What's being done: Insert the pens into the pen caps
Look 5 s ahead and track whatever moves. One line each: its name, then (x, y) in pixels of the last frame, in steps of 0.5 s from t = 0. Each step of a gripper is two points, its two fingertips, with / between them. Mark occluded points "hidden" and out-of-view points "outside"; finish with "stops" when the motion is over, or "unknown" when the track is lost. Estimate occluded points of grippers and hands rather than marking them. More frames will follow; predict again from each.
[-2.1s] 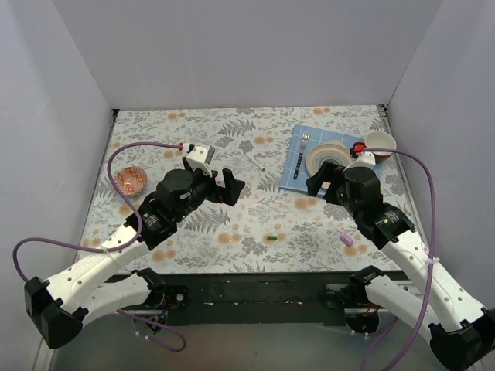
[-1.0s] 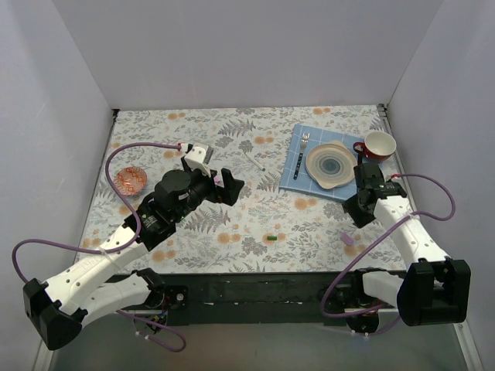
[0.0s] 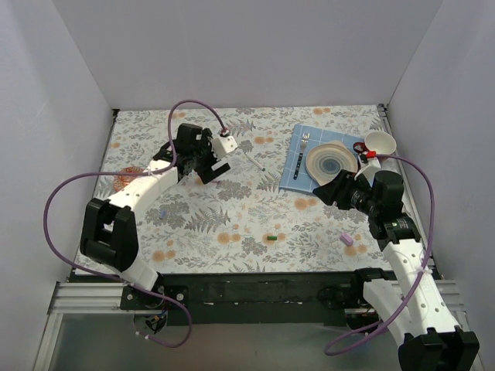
pink highlighter pen: (210, 176) (210, 176) (210, 176) (213, 184) (223, 190) (240, 192) (243, 193) (244, 195) (250, 197) (246, 196) (238, 186)
robot's left gripper: (204, 150)/(216, 173) (206, 158)/(212, 178) (207, 170)/(211, 186) (210, 179)/(210, 182) (226, 182)/(229, 186) (243, 187)/(245, 192) (246, 188)/(248, 193) (248, 188)/(252, 207) (257, 202)/(257, 204) (254, 200)/(255, 202) (237, 188)/(238, 191)
robot's right gripper: (314, 189)/(325, 191) (312, 190)/(324, 190) (311, 191)/(322, 191) (309, 192)/(321, 192) (293, 192)/(305, 196) (254, 176)/(266, 179) (245, 181)/(252, 182) (250, 176)/(250, 176) (254, 181)/(254, 181) (259, 180)/(270, 172) (326, 186)/(341, 207)

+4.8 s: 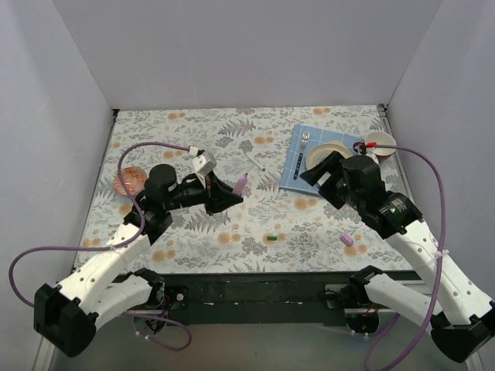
pink highlighter pen: (239, 187) (235, 182) (233, 176) (233, 176) (234, 180) (234, 181) (236, 183) (237, 184) (239, 183) (245, 183) (249, 187)
pink pen cap: (346, 240) (346, 240) (346, 240) (346, 240) (345, 240) (328, 225) (318, 220) (317, 220) (319, 223) (306, 200) (269, 169)
robot's left gripper: (241, 195)/(243, 198) (239, 190)/(241, 193) (238, 185)/(240, 188) (238, 184)/(240, 187) (239, 188)/(241, 191) (238, 190)/(240, 193) (239, 191)/(241, 194) (240, 192)/(242, 195) (241, 193)/(243, 196) (247, 192)/(249, 194) (252, 199)/(254, 200)
robot's right gripper: (302, 175)/(318, 190) (346, 212)/(357, 232) (344, 228)/(349, 246) (345, 228)/(349, 246) (346, 234)/(349, 246) (326, 219)/(335, 227) (309, 216)/(321, 218) (311, 217)/(324, 226) (318, 223)/(321, 227) (305, 206)/(310, 208) (263, 167)/(267, 166)

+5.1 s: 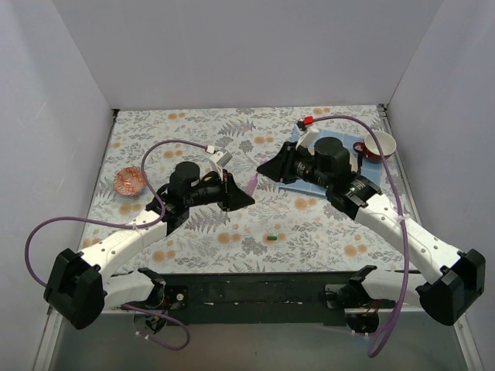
pink highlighter pen: (250, 188) (248, 186) (247, 185) (247, 183) (247, 182) (246, 186) (245, 193) (247, 188) (248, 198) (250, 202) (251, 204)
pink pen cap: (263, 165) (255, 165) (254, 161) (254, 158) (254, 155) (252, 165) (252, 176) (254, 173) (256, 184) (257, 188) (257, 190)
robot's left gripper: (253, 199)/(255, 200) (250, 195)/(252, 196) (250, 193)/(252, 195) (249, 194)/(251, 196) (249, 193)/(251, 195) (249, 193)/(251, 194) (248, 200)/(250, 202) (249, 193)/(251, 195) (251, 207)/(252, 210) (253, 214)/(252, 218) (253, 215)/(253, 218)
robot's right gripper: (259, 167)/(263, 167) (251, 164)/(255, 163) (250, 160)/(255, 160) (248, 164)/(252, 163) (248, 157)/(253, 157) (248, 167)/(253, 167) (247, 179)/(252, 179) (246, 191)/(264, 191) (251, 186)/(268, 171) (250, 189)/(256, 177) (248, 187)/(250, 184)

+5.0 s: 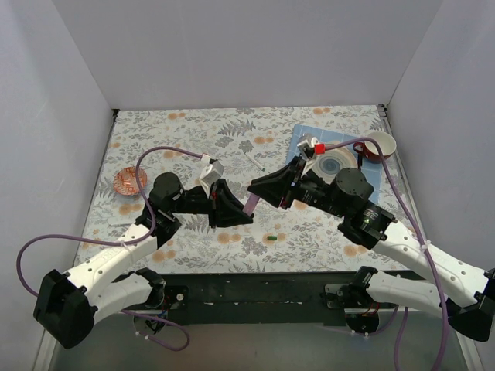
pink highlighter pen: (251, 204) (253, 205) (256, 202) (258, 197) (250, 198) (244, 213) (242, 223) stops
pink pen cap: (257, 190) (261, 192) (264, 189) (267, 185) (256, 186) (243, 200) (237, 210) stops
robot's left gripper: (253, 215)/(253, 218) (256, 218)/(256, 221) (260, 217)/(259, 219) (258, 206)/(258, 208) (246, 203)/(248, 204) (241, 223)/(244, 221) (232, 230)/(240, 224) (215, 183)/(238, 174) (190, 173)/(217, 170) (187, 170)/(215, 167) (191, 173)/(217, 171)
robot's right gripper: (248, 187)/(250, 184) (252, 192)/(253, 189) (258, 191)/(259, 188) (260, 180)/(263, 178) (274, 190)/(293, 184) (275, 201)/(295, 196) (277, 202)/(297, 198) (272, 189)/(294, 184) (263, 166)/(273, 162) (256, 166)/(263, 163) (258, 170)/(258, 170)

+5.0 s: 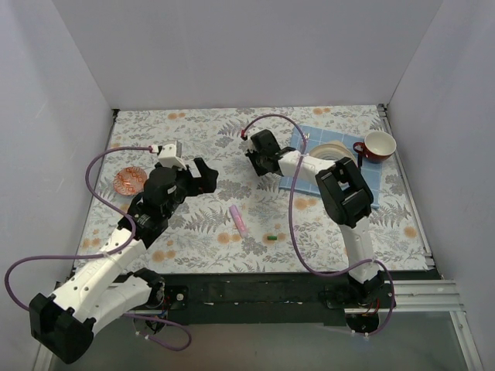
thin white pen with green tip: hidden (262, 192) (259, 195) (253, 200) (247, 214) (247, 214) (247, 214) (254, 203) (246, 206) (240, 211) (240, 211)
robot's left gripper: (190, 173)/(216, 170) (206, 199)/(225, 189) (223, 200)/(240, 190) (236, 191)/(250, 183) (237, 191)/(248, 185) (212, 188)/(230, 178) (204, 189)/(223, 179) (215, 189)/(233, 193) (227, 193)/(234, 212) (221, 186)/(229, 209) (204, 177)/(224, 204)
robot's right gripper: (258, 170)/(259, 170) (266, 200)/(266, 200) (265, 204)/(265, 204) (256, 203)/(256, 203) (253, 206)/(253, 206) (246, 210)/(252, 207) (247, 218)/(251, 216) (258, 208)/(258, 208) (256, 207)/(256, 207) (252, 210)/(257, 206) (241, 210)/(247, 206)

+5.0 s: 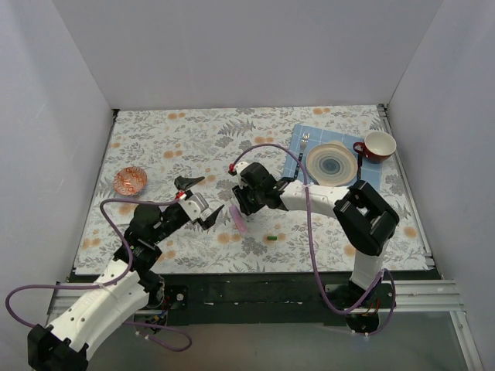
thin white pen with green tip: (240, 211) (244, 211) (248, 212) (258, 208) (257, 207) (254, 206) (247, 198) stops
robot's left gripper: (204, 177)/(224, 204) (197, 168)/(223, 184) (189, 165)/(216, 181) (219, 181)/(227, 209) (238, 189)/(239, 218) (243, 188)/(243, 214) (246, 204)/(246, 207) (225, 184)/(231, 199) (239, 168)/(240, 183) (239, 191)/(238, 203) (239, 191)/(239, 200)
robot's right gripper: (241, 210)/(247, 206) (237, 215)/(240, 212) (253, 214)/(253, 214) (261, 209)/(261, 209) (255, 208)/(255, 208) (251, 207)/(251, 207) (251, 208)/(251, 208) (254, 191)/(261, 188) (279, 191)/(287, 189) stops

